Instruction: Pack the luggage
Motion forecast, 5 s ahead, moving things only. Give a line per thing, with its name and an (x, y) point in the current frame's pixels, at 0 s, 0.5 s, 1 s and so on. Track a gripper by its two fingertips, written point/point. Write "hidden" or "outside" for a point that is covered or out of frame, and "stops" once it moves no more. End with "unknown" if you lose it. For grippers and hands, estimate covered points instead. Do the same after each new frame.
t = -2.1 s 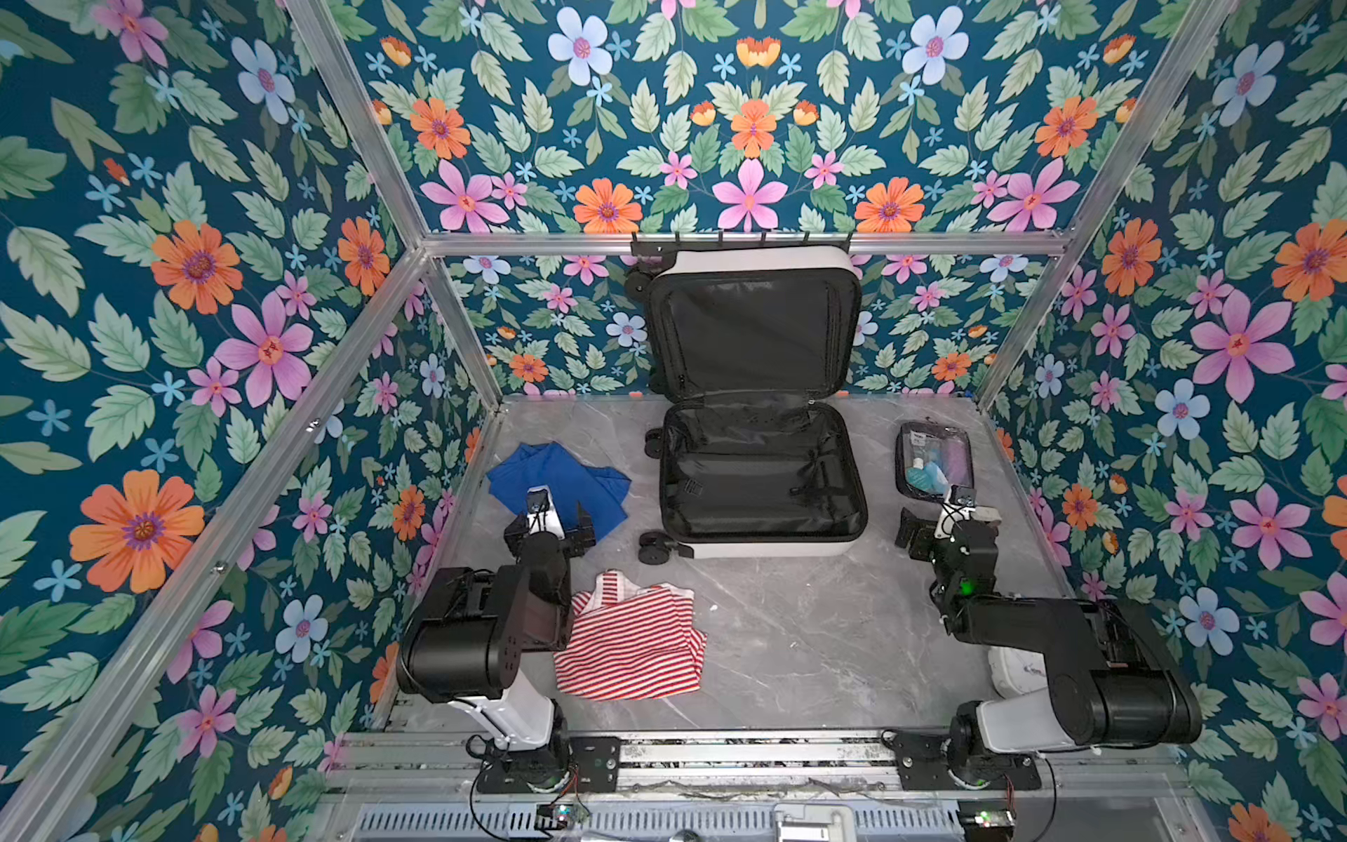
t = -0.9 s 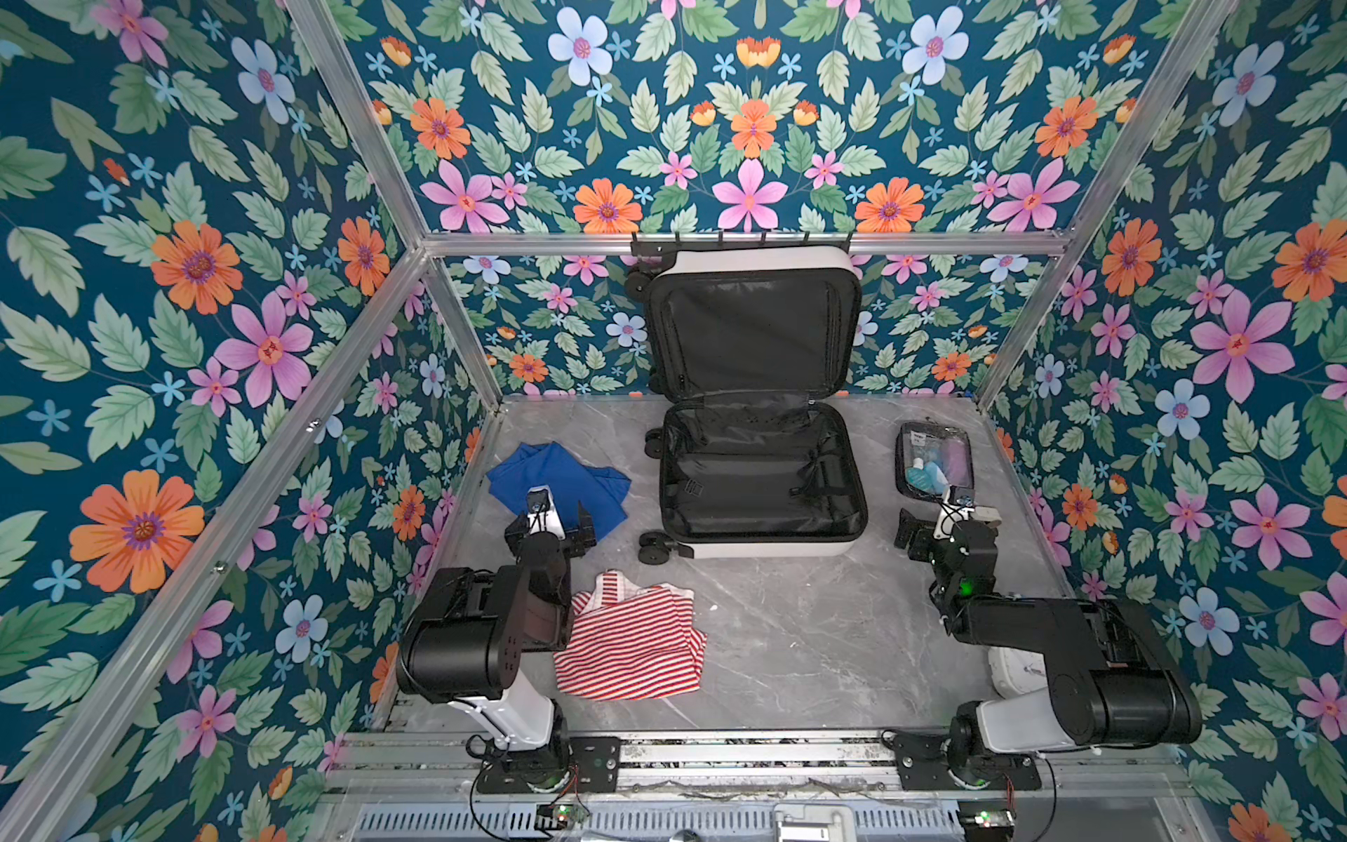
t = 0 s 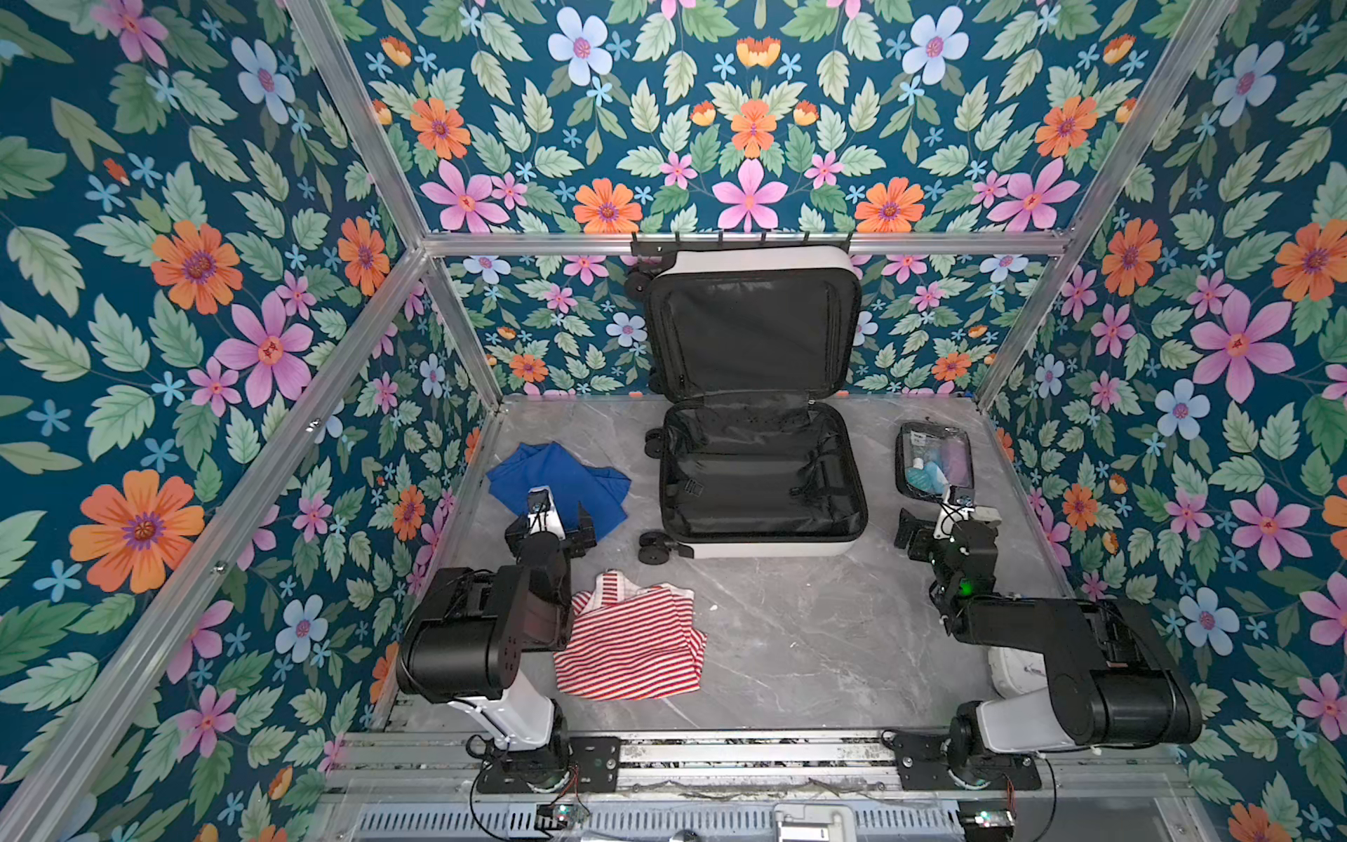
robot's left gripper: (524, 514)/(575, 504) (524, 514)/(575, 504) (516, 505)/(568, 493) (488, 481)/(543, 461) (477, 478)/(527, 445) (540, 533)/(574, 509) (565, 588)/(594, 562) (566, 594)/(596, 566) (577, 622)/(602, 595) (583, 630)/(606, 603) (584, 613)/(609, 587)
robot's right gripper: (904, 512)/(954, 520) (904, 512)/(954, 520) (909, 505)/(961, 514) (944, 487)/(999, 506) (951, 490)/(996, 519) (865, 500)/(890, 515) (773, 543)/(804, 549) (696, 575)/(734, 577) (672, 633)/(710, 631) (672, 654)/(704, 653) (699, 649)/(701, 649)

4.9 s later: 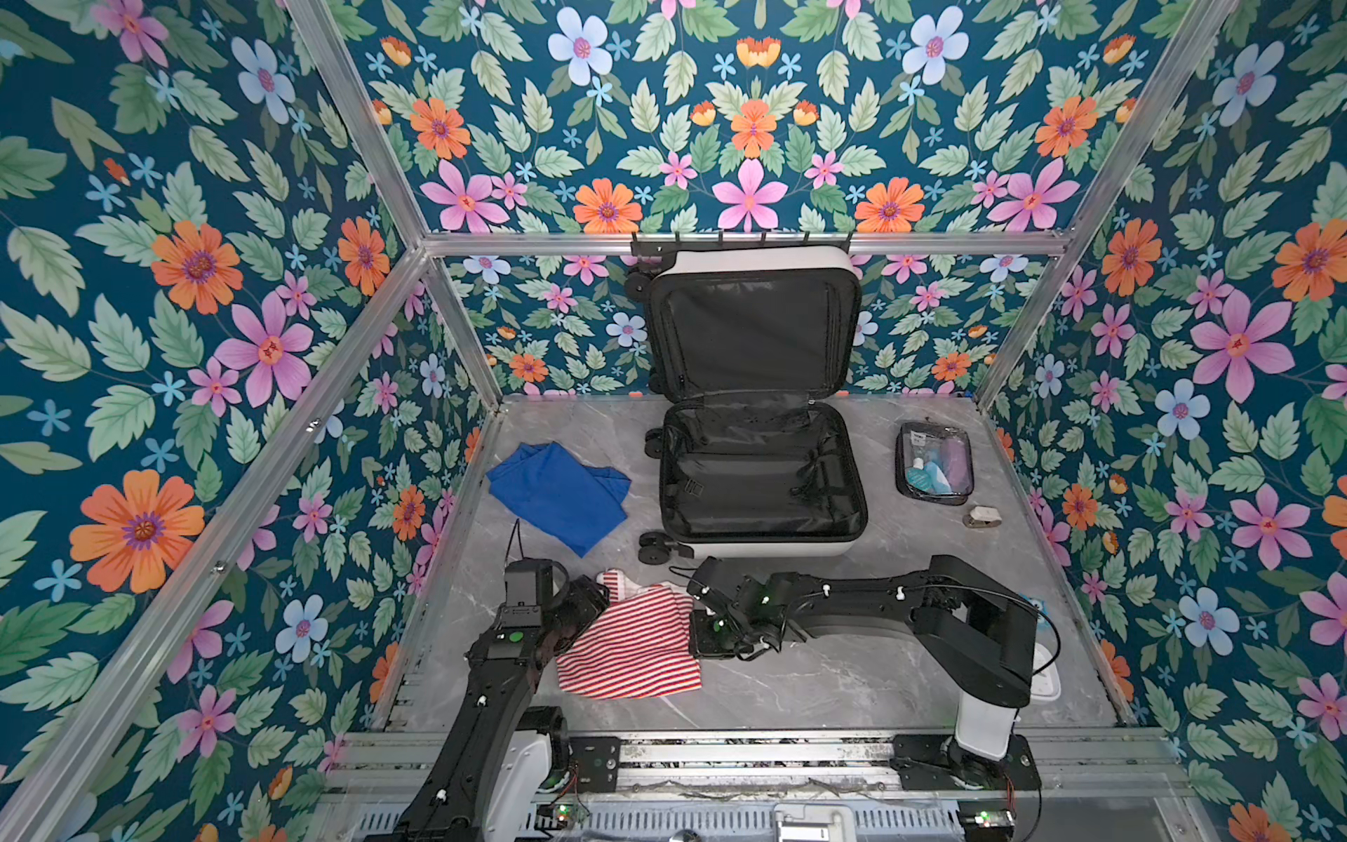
red and white striped shirt: (633, 638) (673, 640) (695, 634) (717, 628) (718, 620) (714, 610) (724, 569) (756, 483) (757, 473) (750, 482) (746, 486)
robot's left gripper: (584, 617)/(608, 591) (594, 606)/(623, 583) (626, 637)/(659, 620) (647, 622)/(677, 606) (674, 620)/(687, 614) (677, 607)/(679, 606) (693, 557)/(695, 556) (736, 446)/(738, 446) (719, 448)/(721, 448) (710, 464)/(721, 462) (692, 431)/(718, 429)
robot's right gripper: (691, 649)/(696, 649) (740, 646)/(741, 646) (779, 639)/(796, 642) (767, 633)/(805, 640) (763, 633)/(775, 635) (751, 613)/(753, 613) (742, 575)/(743, 576) (786, 470)/(788, 471) (785, 463)/(786, 463) (775, 469)/(787, 475) (790, 447)/(818, 458)

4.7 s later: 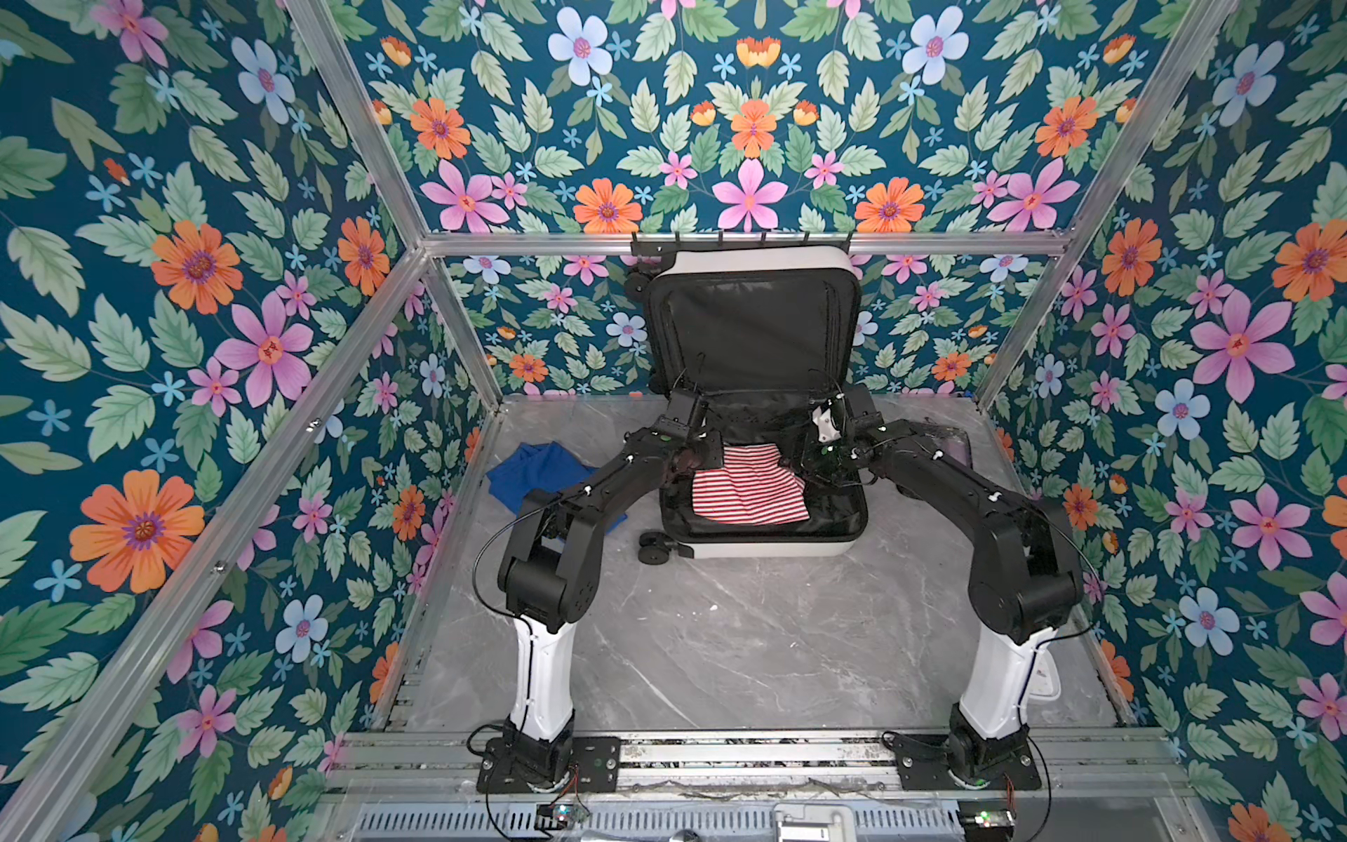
blue shirt: (560, 493) (560, 493) (560, 493) (560, 493) (560, 493) (560, 493) (560, 493) (559, 506) (560, 546) (581, 568) (616, 589)
robot's left gripper: (704, 452)/(722, 450) (678, 429)/(714, 427) (614, 434)/(662, 429) (515, 459)/(564, 436) (507, 533)/(537, 508) (537, 562)/(554, 540) (562, 547)/(569, 531) (565, 550)/(565, 549) (562, 594)/(562, 593) (604, 616)/(605, 615) (655, 639)/(655, 639)
robot's right gripper: (780, 462)/(804, 473) (797, 438)/(826, 449) (821, 433)/(865, 444) (832, 443)/(874, 460) (847, 463)/(876, 485) (763, 525)/(799, 528) (745, 540)/(782, 543) (732, 550)/(769, 550) (715, 560)/(753, 558) stops

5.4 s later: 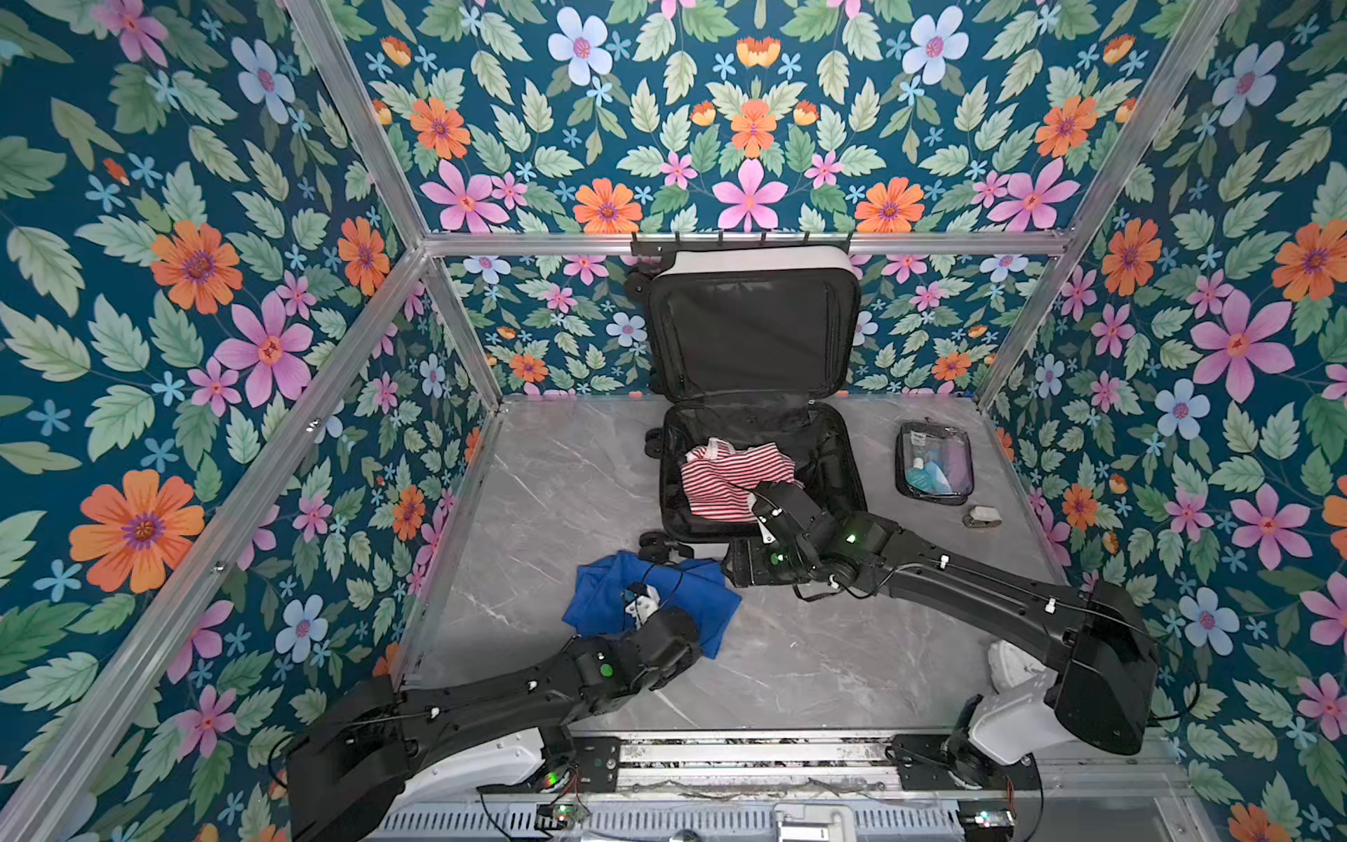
blue shirt: (652, 600) (681, 606) (686, 608) (686, 608) (686, 609) (688, 610) (688, 610) (688, 610) (684, 610) (675, 607) (671, 587)
robot's left gripper: (693, 641)/(694, 641) (743, 623)/(766, 613) (670, 587)/(702, 574) (594, 610)/(628, 590) (597, 625)/(628, 604) (611, 622)/(640, 603) (613, 622)/(642, 602) (616, 625)/(644, 605) (632, 620)/(641, 613) (641, 607)/(643, 606) (637, 585)/(639, 584)
robot's right gripper: (724, 568)/(763, 565) (766, 559)/(808, 564) (768, 577)/(809, 582) (742, 600)/(784, 603) (739, 613)/(781, 617) (727, 617)/(767, 621) (724, 617)/(762, 621) (723, 617)/(761, 621) (725, 619)/(747, 621) (718, 616)/(721, 616) (714, 597)/(717, 597)

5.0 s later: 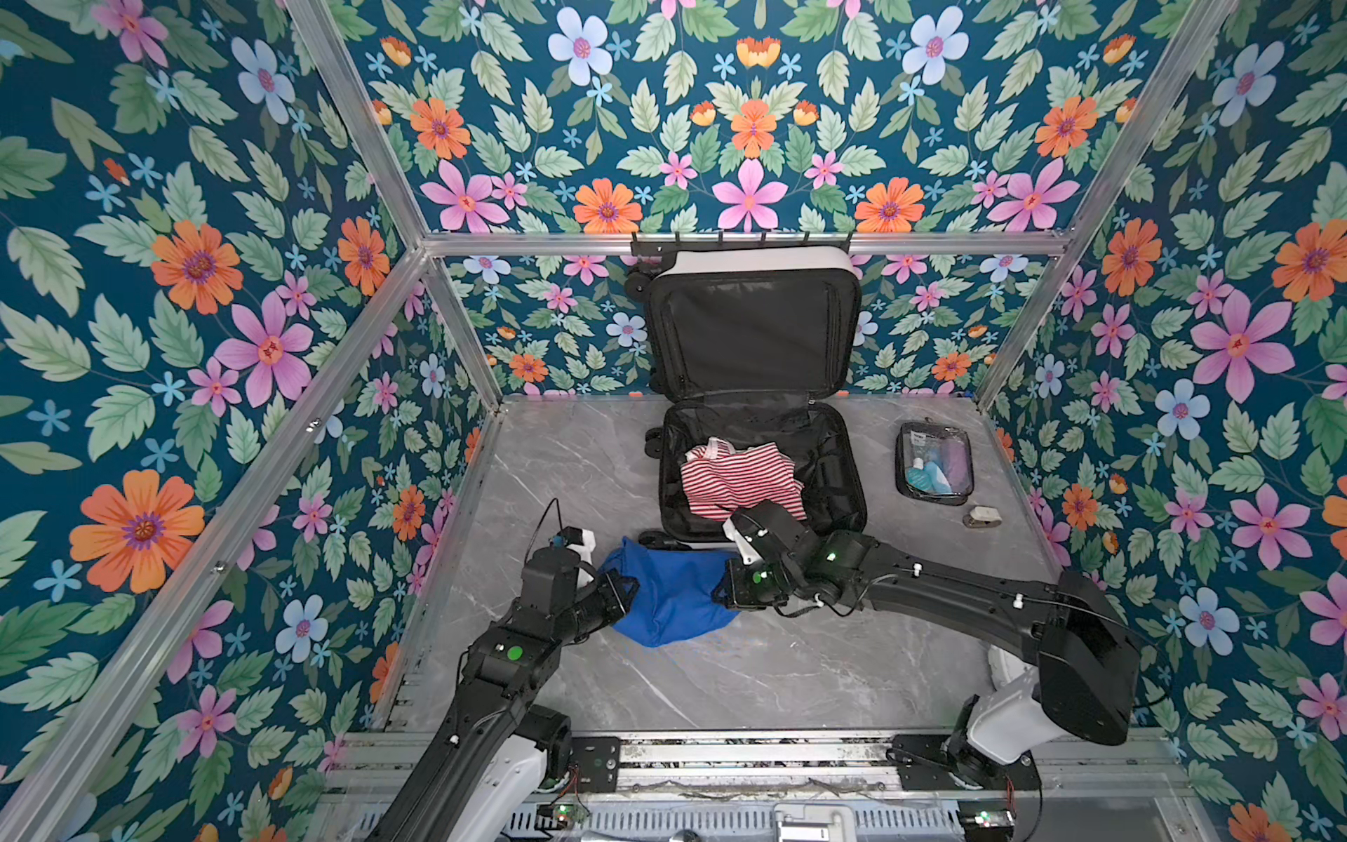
blue shirt: (671, 587) (683, 536) (734, 450) (756, 434) (755, 464) (752, 477) stops
robot's left gripper: (637, 585)/(639, 584) (650, 534)/(652, 533) (689, 439)/(691, 438) (717, 410)/(719, 409) (708, 463)/(710, 462) (689, 467)/(707, 459) (674, 445)/(693, 438) (701, 466)/(710, 463) (703, 484)/(711, 481) (693, 441)/(708, 438) (639, 446)/(682, 445)
robot's right gripper: (714, 597)/(717, 597) (724, 550)/(727, 550) (773, 467)/(776, 467) (806, 428)/(809, 428) (799, 481)/(801, 482) (798, 473)/(825, 482) (808, 466)/(835, 474) (789, 488)/(810, 495) (789, 496)/(808, 503) (809, 450)/(837, 461) (898, 442)/(929, 462)

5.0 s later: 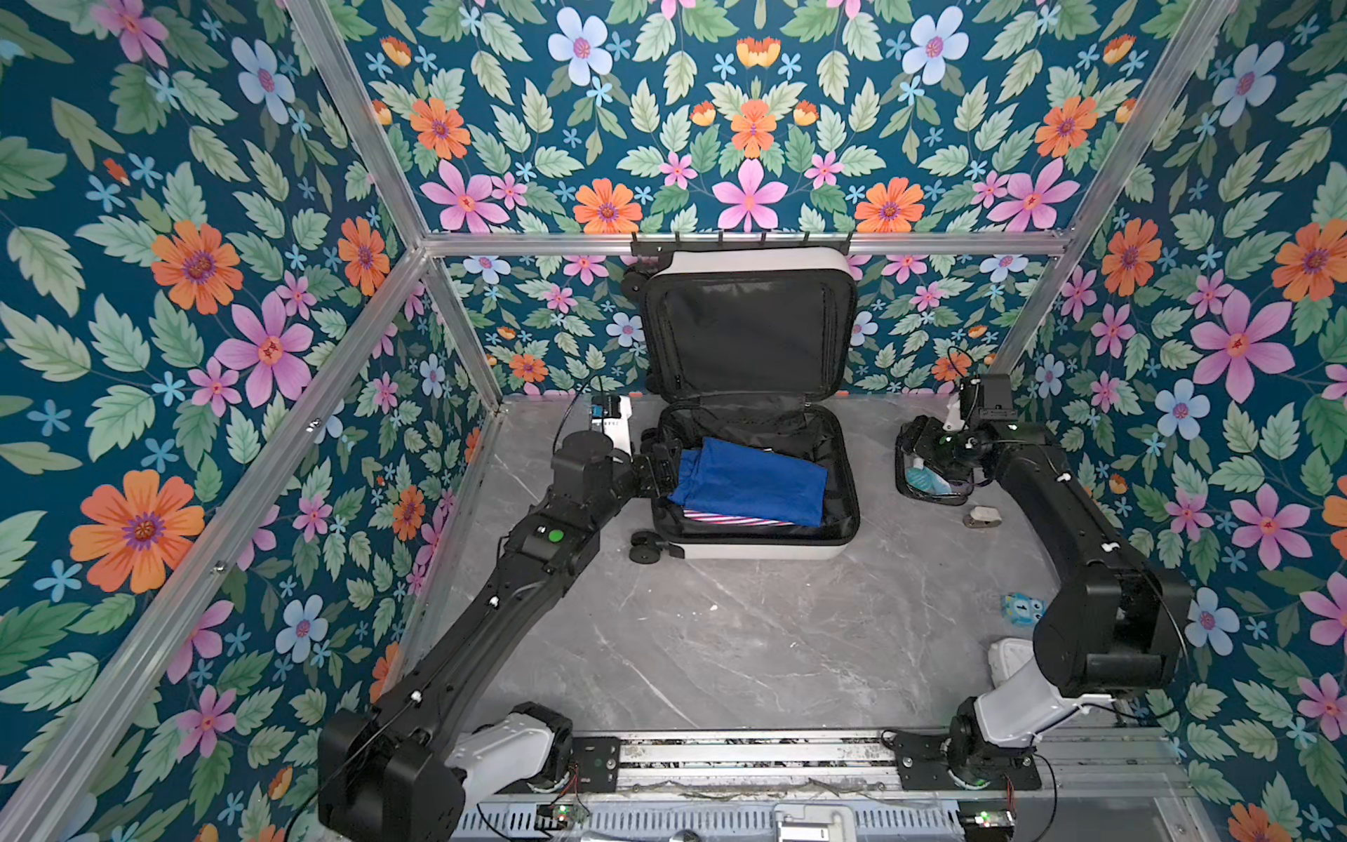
clear toiletry bag with black trim: (934, 461) (934, 461) (934, 461) (929, 465) (922, 479) (919, 513) (903, 551) (867, 582) (830, 613) (811, 615) (796, 610)
robot's left gripper: (639, 446)/(682, 445) (621, 550)/(662, 542) (619, 560)/(656, 550) (621, 562)/(656, 551) (624, 557)/(658, 546) (629, 555)/(661, 545) (632, 549)/(663, 539) (632, 549)/(663, 540) (628, 549)/(663, 539) (631, 552)/(664, 541) (633, 560)/(662, 549)
robot's right gripper: (898, 442)/(929, 462) (900, 456)/(926, 468) (894, 453)/(915, 458) (900, 468)/(909, 469) (900, 472)/(901, 473) (897, 509)/(898, 509) (893, 558)/(894, 558) (818, 605)/(819, 605) (808, 595)/(858, 605) (814, 647)/(867, 660) (723, 643)/(772, 644)

